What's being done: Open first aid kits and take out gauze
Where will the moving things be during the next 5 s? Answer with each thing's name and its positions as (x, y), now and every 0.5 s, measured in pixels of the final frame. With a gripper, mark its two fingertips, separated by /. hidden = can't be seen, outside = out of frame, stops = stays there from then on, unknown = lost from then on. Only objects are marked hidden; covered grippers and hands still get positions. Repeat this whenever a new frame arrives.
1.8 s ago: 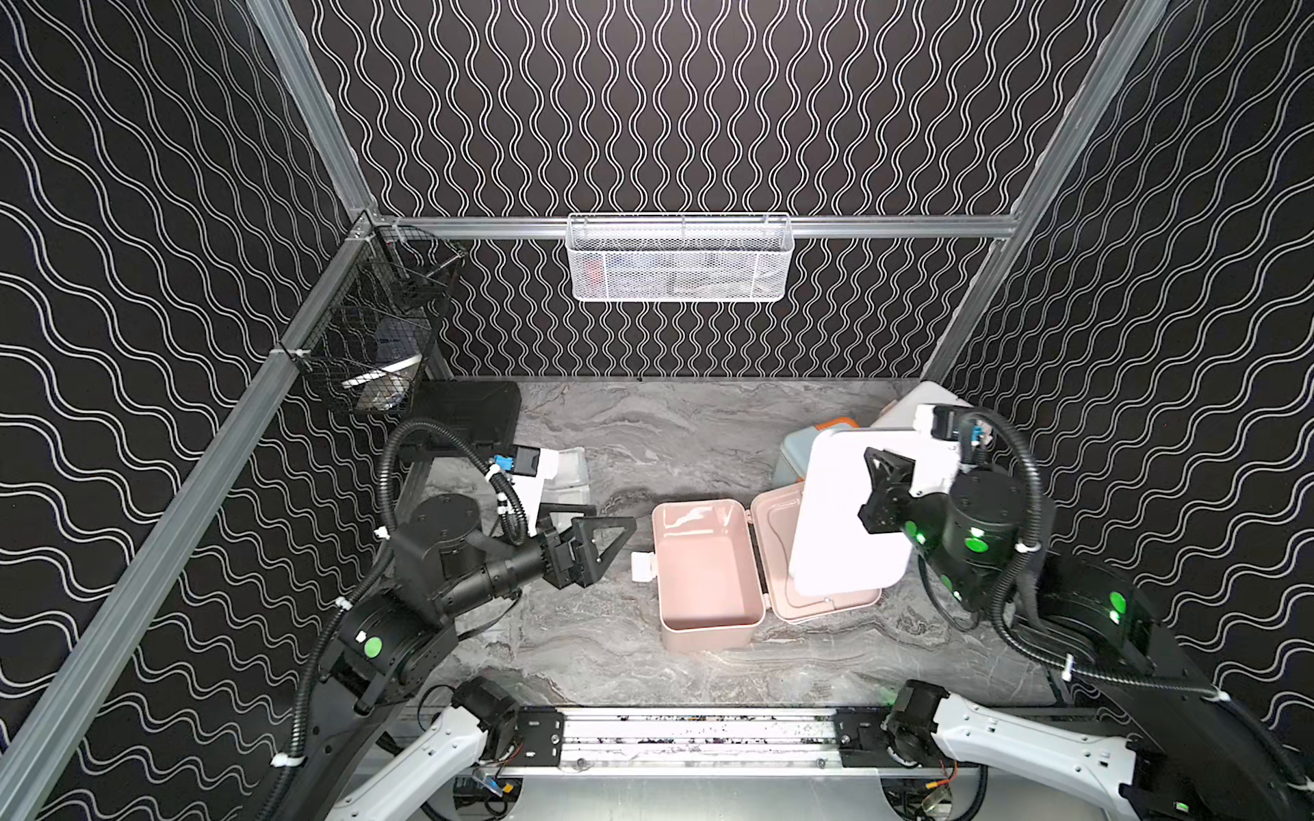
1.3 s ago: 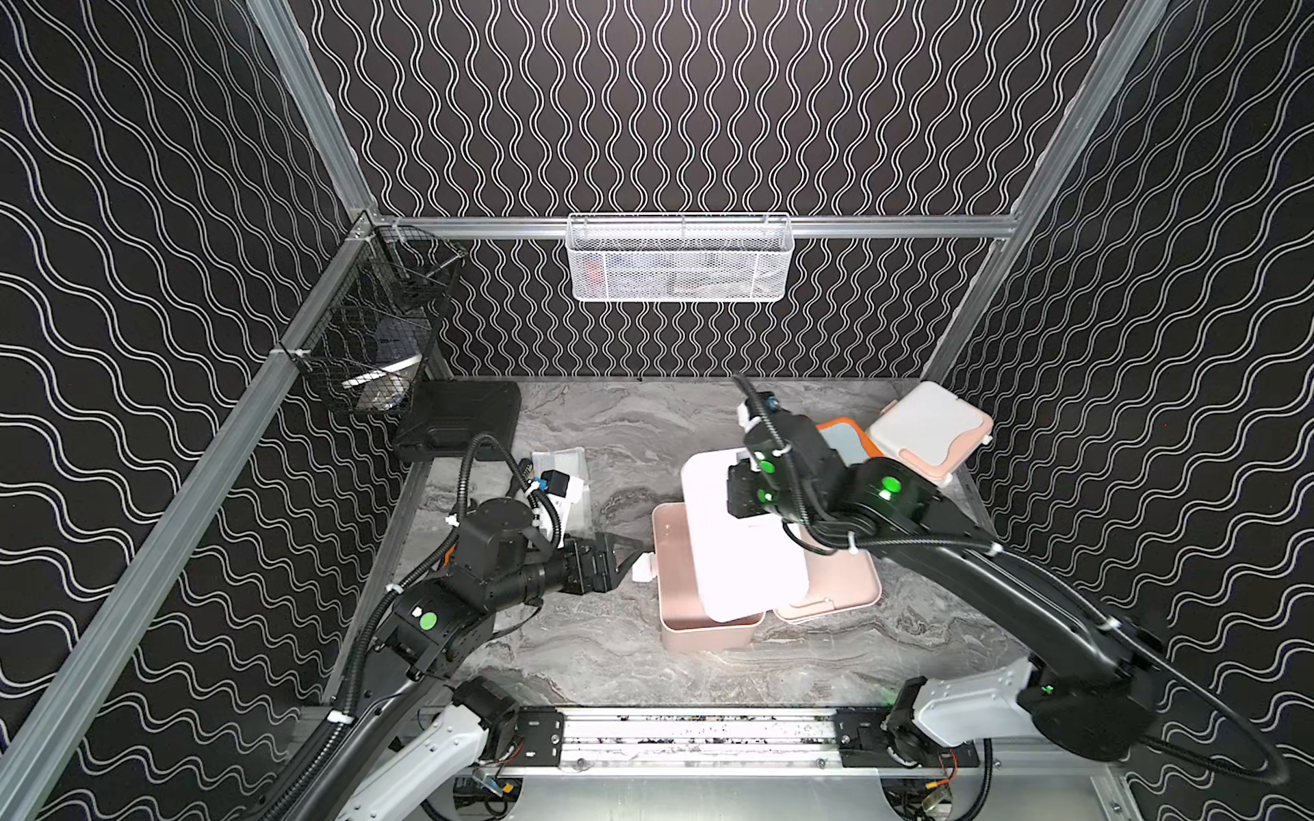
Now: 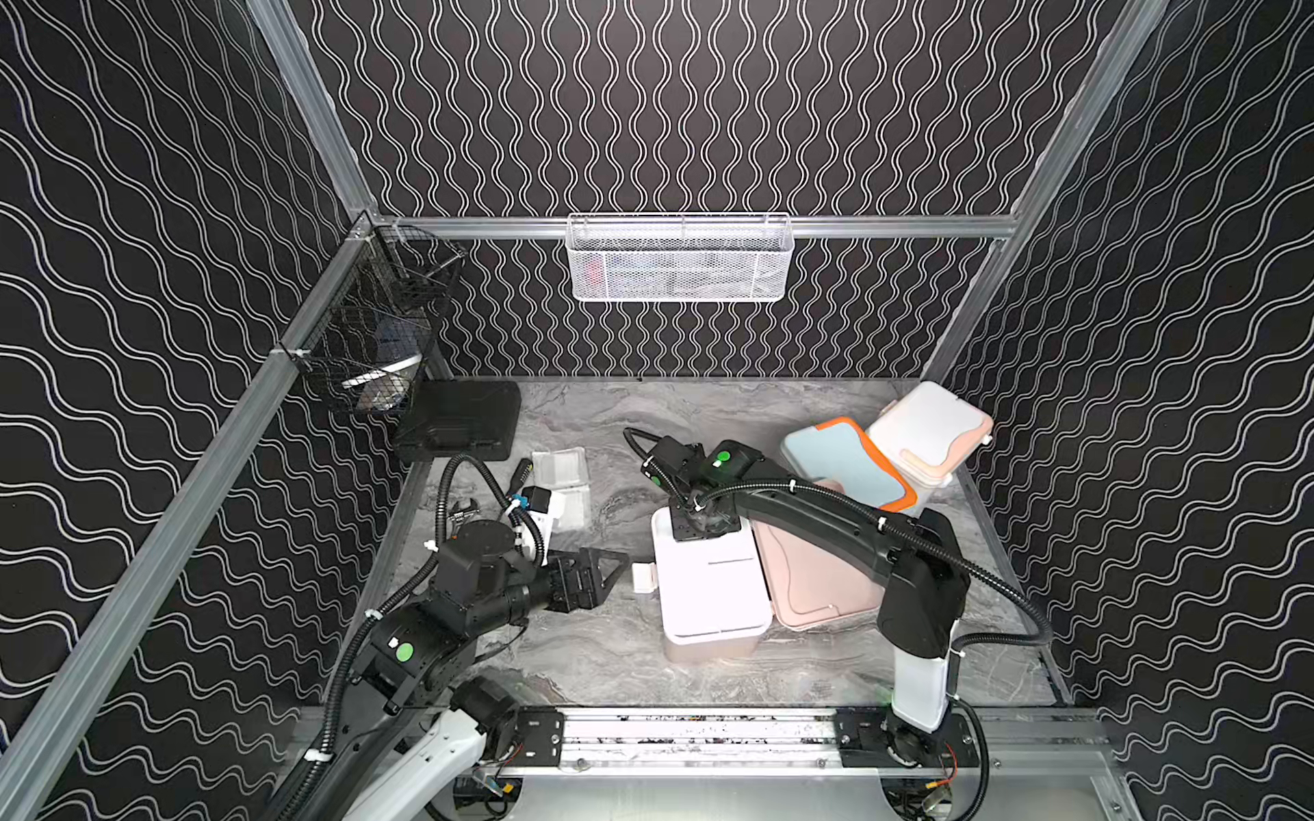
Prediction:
pink first aid kit: (766, 571) (766, 571) (766, 571) (766, 571) (766, 571) (766, 571) (764, 566) (766, 563) (764, 560) (745, 566) (733, 573)
robot's left gripper: (587, 559)/(629, 560) (588, 558)/(630, 559) (610, 552)/(652, 551) (687, 572)/(739, 587) (711, 571)/(764, 586) (710, 574)/(763, 589) (706, 580)/(758, 595) (725, 572)/(776, 587) (718, 569)/(767, 586) (686, 560)/(735, 577) (642, 565)/(692, 580)
robot's right gripper: (700, 526)/(701, 526) (690, 532)/(713, 529) (729, 489)/(786, 493) (826, 485)/(879, 508) (838, 505)/(888, 535) (819, 517)/(864, 547) (813, 500)/(856, 529) (809, 488)/(845, 517) (801, 484)/(830, 512) (762, 492)/(794, 512) (720, 519)/(760, 530)

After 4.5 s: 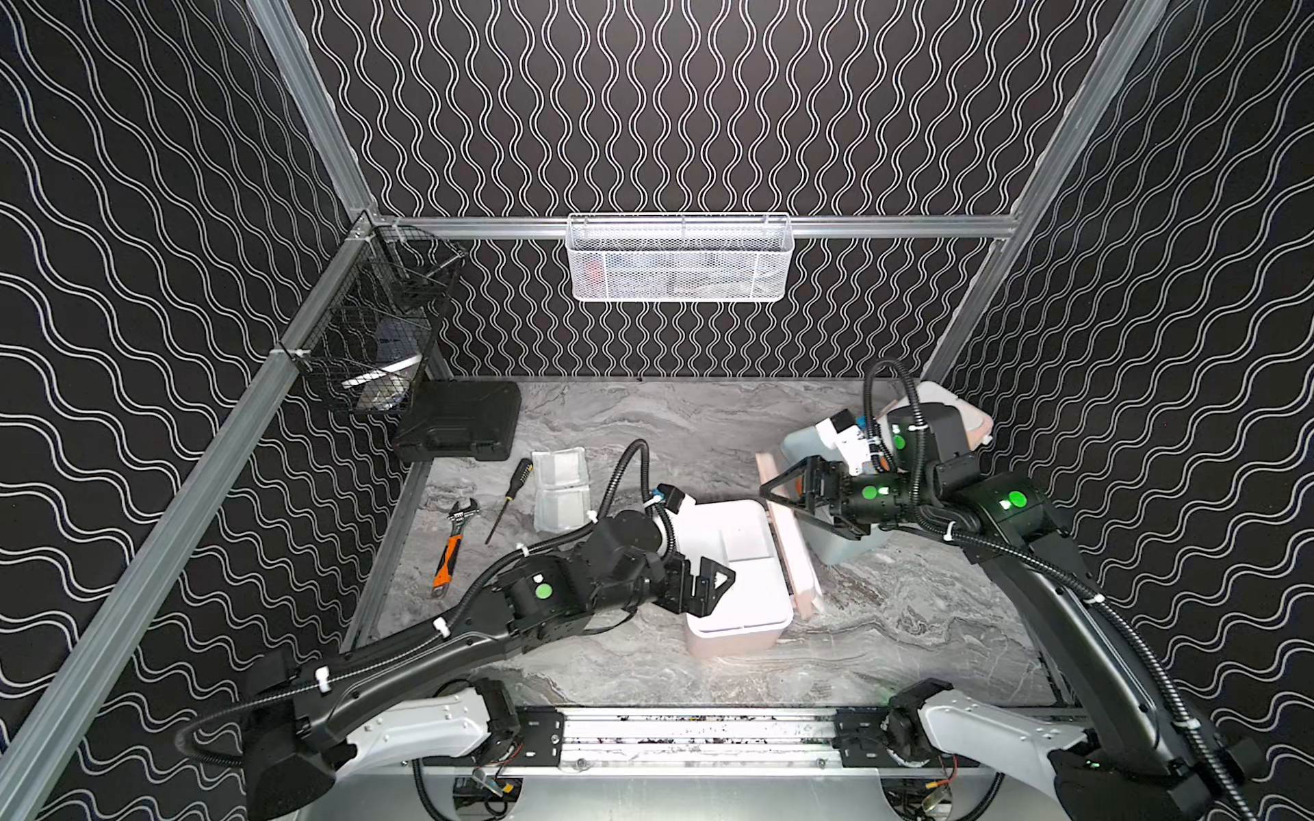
robot's left gripper: (686, 560)/(735, 578) (642, 565)/(692, 580) (632, 563)/(676, 560) (658, 569)/(686, 555) (662, 567)/(686, 551) (674, 574)/(699, 560) (664, 569)/(694, 557) (662, 579)/(697, 566) (679, 579)/(716, 568) (673, 569)/(713, 563) (651, 567)/(693, 568)
robot's right gripper: (762, 492)/(794, 512) (720, 519)/(760, 530) (716, 532)/(756, 533) (717, 561)/(745, 556) (719, 562)/(739, 559) (721, 561)/(740, 559) (725, 555)/(757, 551) (755, 564)/(797, 564) (746, 567)/(782, 568) (733, 545)/(784, 546) (742, 556)/(793, 551)

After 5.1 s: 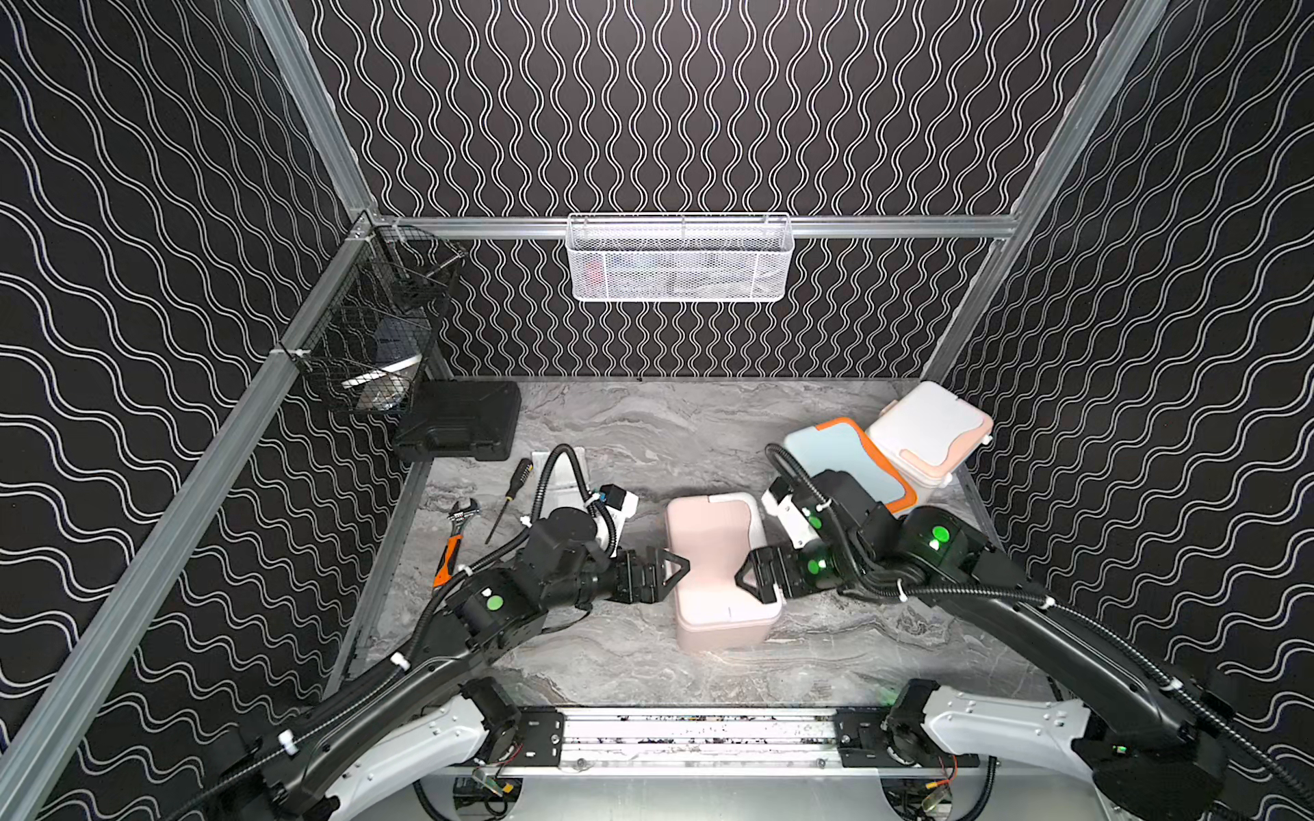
pink first aid kit: (723, 571) (723, 571) (701, 519) (680, 470) (673, 454) (673, 451) (668, 436) (669, 430) (679, 417) (696, 396) (700, 392)
robot's left gripper: (648, 564)/(689, 567) (632, 574)/(672, 583) (622, 578)/(662, 585) (621, 581)/(661, 582) (615, 579)/(655, 579) (607, 582)/(648, 584) (609, 579)/(650, 581) (605, 566)/(650, 569) (604, 565)/(648, 568) (612, 565)/(658, 567) (665, 557)/(711, 563)
robot's right gripper: (738, 579)/(787, 569) (722, 671)/(759, 652) (725, 585)/(765, 574) (725, 492)/(765, 492) (700, 501)/(748, 500) (672, 508)/(718, 503) (702, 460)/(747, 463) (650, 479)/(699, 477) (697, 436)/(744, 441) (713, 411)/(758, 419) (767, 414)/(815, 429)

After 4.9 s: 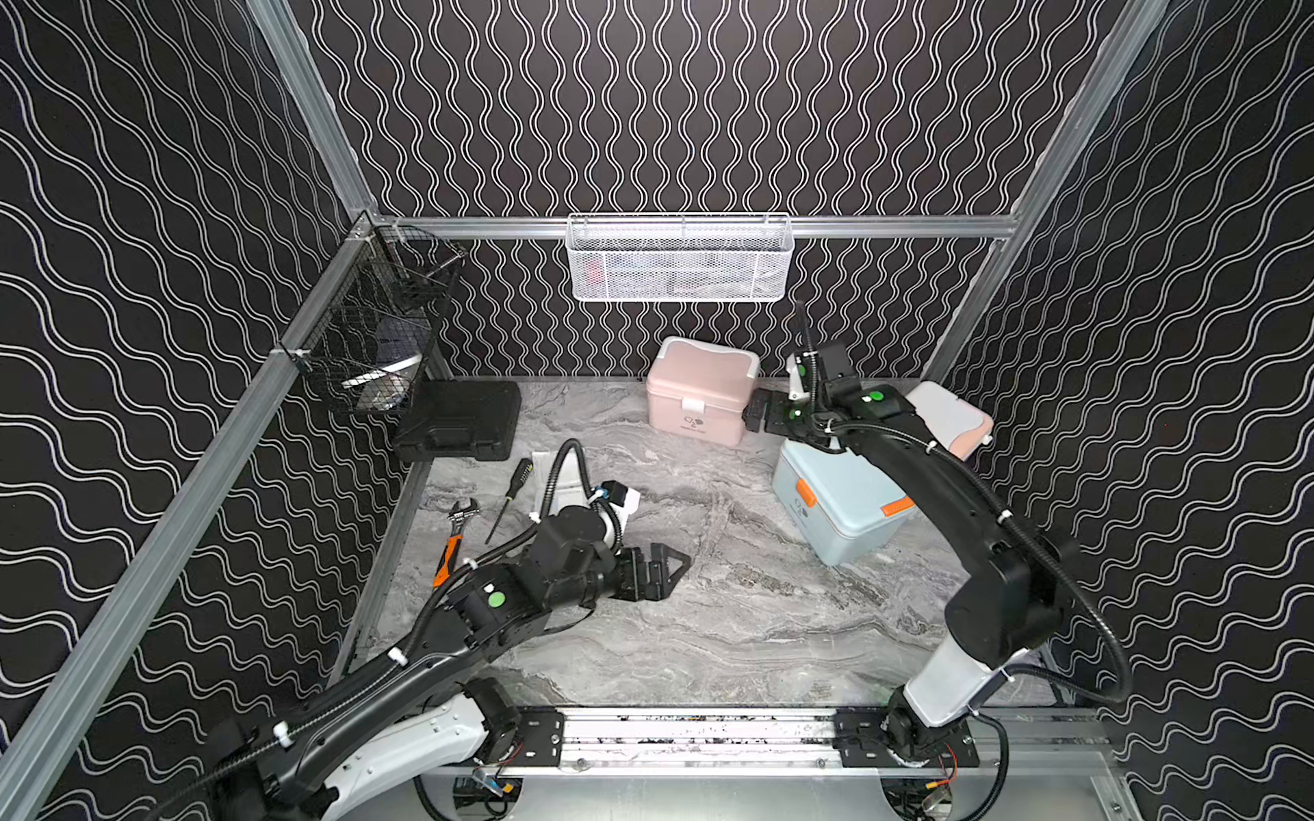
blue first aid kit with orange handle: (844, 488) (844, 488) (824, 501) (791, 521) (776, 532) (768, 544) (754, 560) (737, 567) stops
robot's left gripper: (645, 559)/(690, 563) (728, 553)/(777, 563) (730, 550)/(778, 561) (699, 553)/(748, 565) (683, 538)/(730, 542) (665, 535)/(708, 532) (640, 547)/(682, 545) (648, 558)/(685, 550) (657, 560)/(681, 545) (679, 556)/(686, 542) (674, 563)/(680, 547)
robot's right gripper: (746, 414)/(794, 426) (847, 413)/(892, 439) (839, 410)/(881, 435) (779, 463)/(822, 484) (778, 455)/(821, 477) (751, 486)/(795, 500) (754, 526)/(801, 539) (730, 543)/(777, 552) (731, 537)/(766, 537) (710, 545)/(733, 542) (703, 542)/(727, 539)

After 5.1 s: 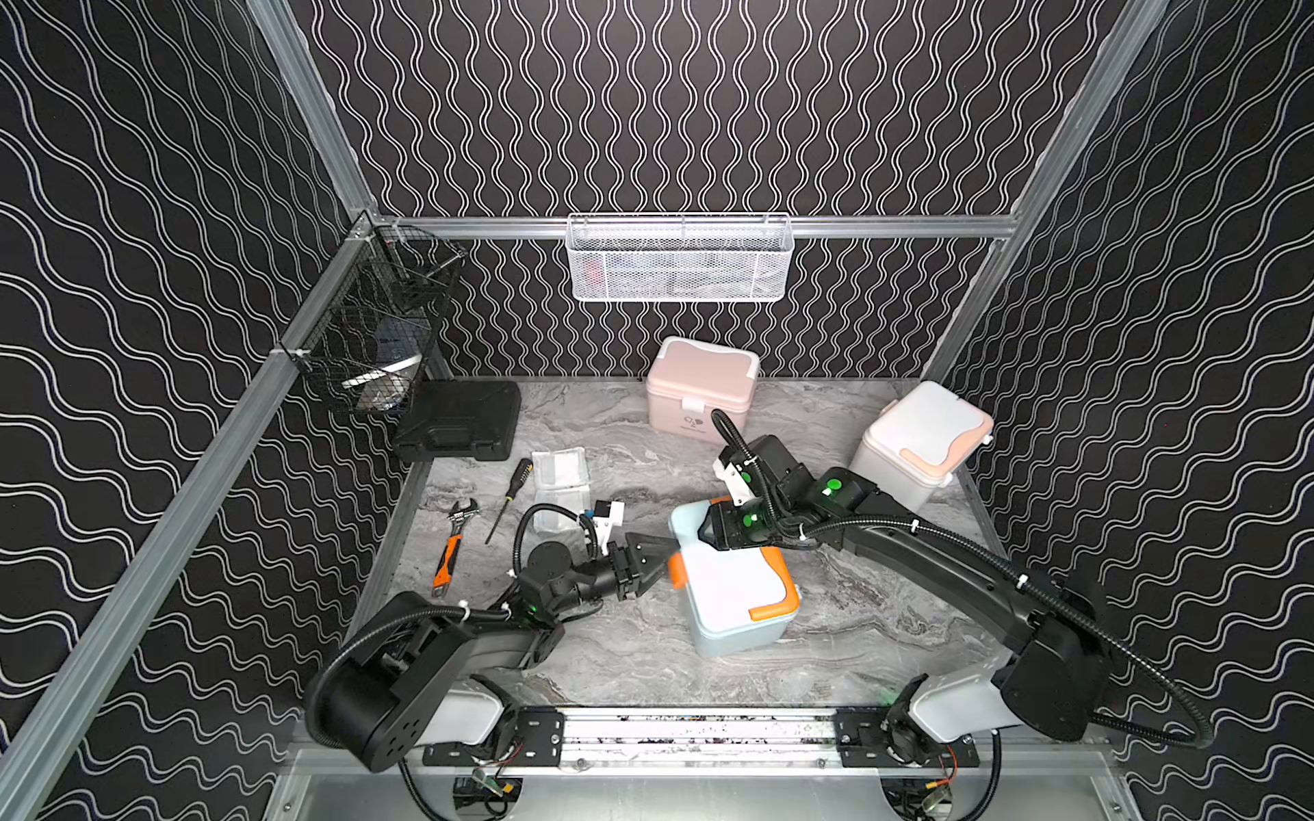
robot's left gripper: (673, 561)/(678, 545) (660, 550)/(667, 540) (644, 575)/(682, 566) (651, 588)/(700, 588) (611, 610)/(661, 609) (646, 578)/(699, 580) (617, 587)/(671, 587) (618, 585)/(668, 584) (667, 575)/(709, 573) (674, 573)/(714, 568) (650, 567)/(686, 557)
robot's right gripper: (702, 540)/(725, 538) (695, 535)/(720, 532) (718, 544)/(753, 540) (712, 540)/(747, 535) (712, 538)/(746, 534) (721, 544)/(756, 540) (720, 545)/(755, 541) (722, 545)/(761, 542) (755, 536)/(795, 536) (749, 557)/(787, 559) (727, 564)/(758, 568)

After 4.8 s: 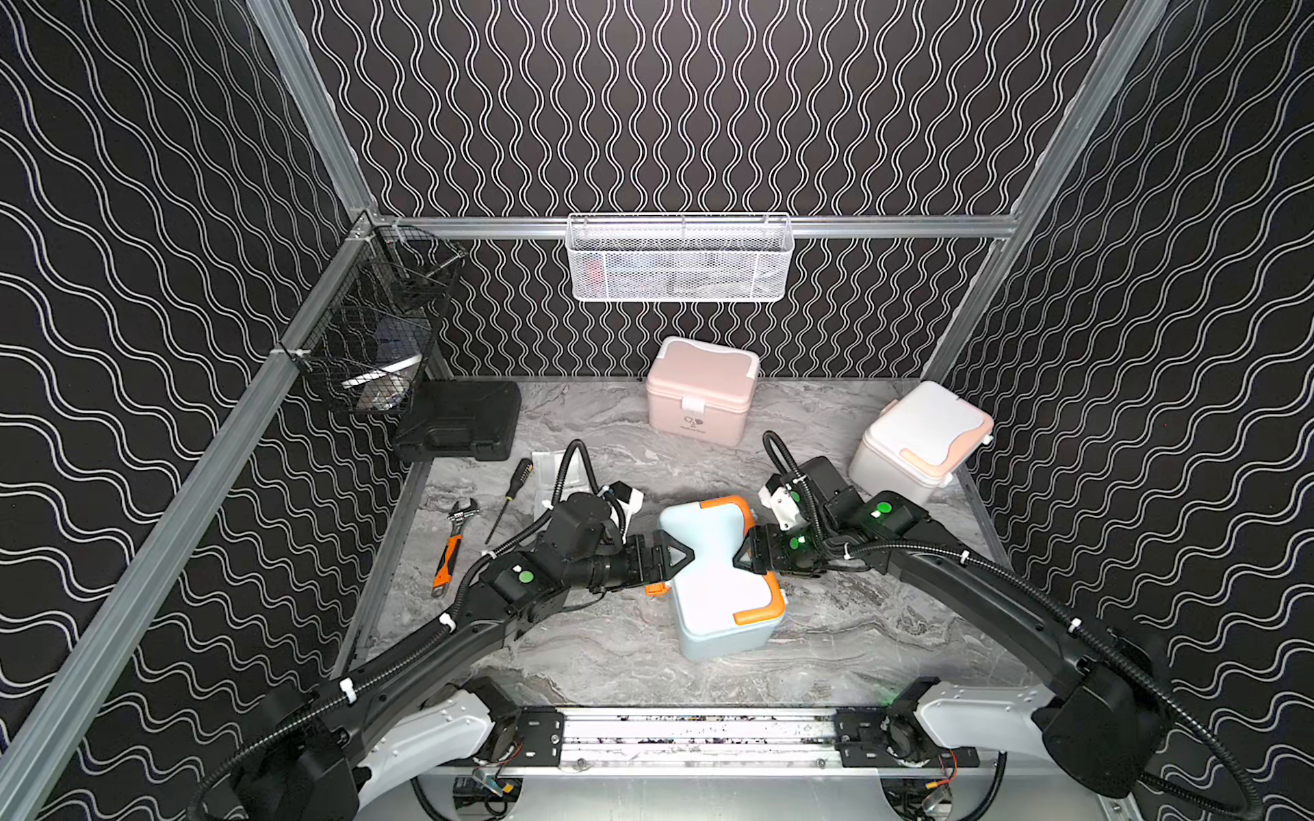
blue first aid kit with orange handle: (721, 577) (713, 578) (705, 578) (702, 577) (703, 577) (704, 577) (705, 577) (708, 577) (714, 562) (719, 546) (725, 530)
robot's left gripper: (656, 565)/(693, 555) (647, 576)/(684, 564) (649, 578)/(687, 566) (646, 571)/(685, 559) (647, 568)/(686, 557) (646, 569)/(687, 558) (649, 569)/(689, 557) (655, 567)/(690, 547) (660, 554)/(688, 529) (670, 537)/(695, 510) (690, 511)/(713, 485)

